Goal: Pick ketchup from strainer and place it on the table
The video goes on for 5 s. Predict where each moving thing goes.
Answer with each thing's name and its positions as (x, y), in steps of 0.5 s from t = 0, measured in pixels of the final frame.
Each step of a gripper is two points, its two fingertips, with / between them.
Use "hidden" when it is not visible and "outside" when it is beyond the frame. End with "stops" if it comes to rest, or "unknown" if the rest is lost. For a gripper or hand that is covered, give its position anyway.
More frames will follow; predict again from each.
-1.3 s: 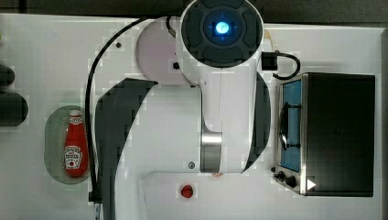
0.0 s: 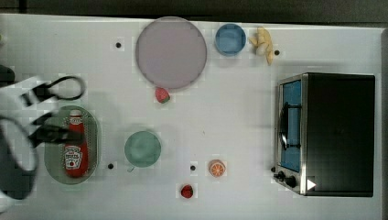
red ketchup bottle: (76, 146) (76, 146) (76, 146) (76, 146) (77, 146) (77, 144) (66, 132) (82, 103) (103, 74) hidden (250, 99)
robot gripper: (53, 136)/(84, 137) (48, 149)/(77, 150) (47, 158)/(76, 159) (58, 155)/(87, 155) (67, 153)/(90, 153) (68, 153)/(88, 153) (55, 151)/(76, 151) (72, 124)/(94, 124) (112, 92)/(136, 91) (226, 80)/(251, 82) (239, 102)/(259, 110)

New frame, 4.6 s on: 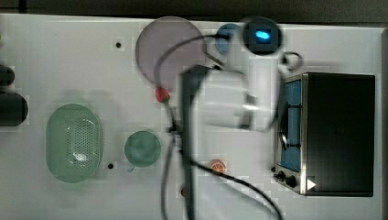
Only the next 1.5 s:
robot gripper: (239, 82)/(264, 85) (238, 104)/(257, 113) (206, 119)/(226, 120) (196, 115)/(226, 113)

